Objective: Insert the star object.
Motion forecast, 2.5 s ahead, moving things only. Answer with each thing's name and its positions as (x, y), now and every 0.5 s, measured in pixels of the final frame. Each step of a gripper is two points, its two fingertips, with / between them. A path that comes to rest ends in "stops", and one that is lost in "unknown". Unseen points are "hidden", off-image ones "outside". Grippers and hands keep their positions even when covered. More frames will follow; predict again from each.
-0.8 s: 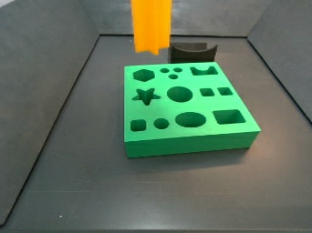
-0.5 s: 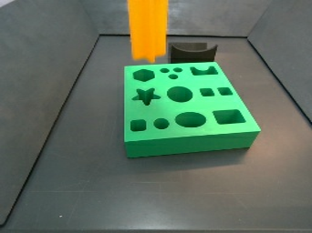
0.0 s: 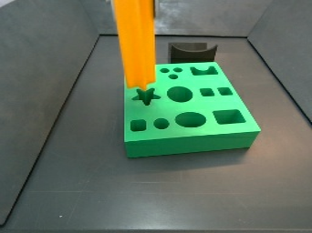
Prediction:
orange star peg: (136, 41) (138, 47) (140, 52) (142, 57) stops
robot gripper: (117, 19)/(156, 18) (120, 28)/(157, 27) (123, 36)/(159, 36) (125, 43)/(161, 44) (127, 42)/(162, 45) (128, 42)/(163, 45)

